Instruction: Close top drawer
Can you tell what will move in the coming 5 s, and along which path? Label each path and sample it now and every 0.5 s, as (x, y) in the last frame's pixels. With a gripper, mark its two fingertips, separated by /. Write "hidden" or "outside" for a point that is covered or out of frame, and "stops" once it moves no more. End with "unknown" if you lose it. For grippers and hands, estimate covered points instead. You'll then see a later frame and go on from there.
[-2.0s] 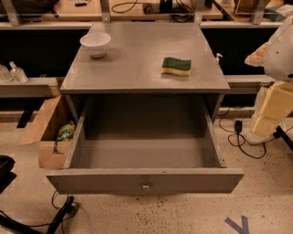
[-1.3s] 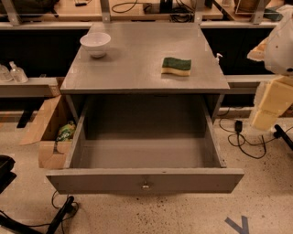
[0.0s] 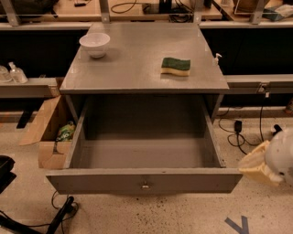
grey top drawer: (145, 144) (145, 144) (145, 144) (145, 142) (145, 140) (145, 138) (145, 135) (145, 129) (145, 122) (146, 118) (146, 116)
robot gripper with yellow fingers: (239, 165)/(239, 170) (226, 185)/(226, 189) (215, 196)/(215, 200) (201, 193)/(201, 197) (187, 190)/(187, 194) (177, 186)/(177, 190) (176, 181)/(176, 184) (176, 178)/(176, 181) (176, 169)/(177, 173) (174, 157)/(174, 160) (173, 148)/(173, 152)

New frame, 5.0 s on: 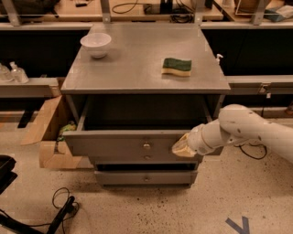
grey top drawer: (146, 116) (145, 114) (145, 112) (145, 112) (145, 109) (145, 106) (145, 104) (145, 104) (145, 103) stops
robot gripper with yellow fingers: (173, 148)/(173, 152) (172, 145)/(173, 148) (172, 143)/(173, 147) (172, 143)/(171, 149) (174, 136)/(172, 160) (176, 129)/(172, 168) (175, 129)/(171, 165) (174, 130)/(173, 144) (179, 122)/(178, 128) (182, 118)/(182, 122) (182, 123)/(182, 126)

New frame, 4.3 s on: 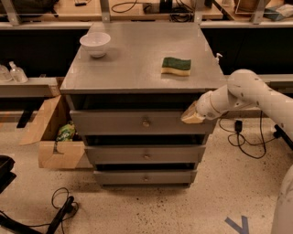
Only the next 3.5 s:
robot gripper with yellow fingers: (182, 117)/(182, 120) (182, 121)/(182, 125) (182, 126)/(183, 129) (189, 124)/(190, 127) (210, 109)/(211, 113) (218, 101)/(219, 105) (220, 98)/(221, 103) (218, 93)/(223, 111)

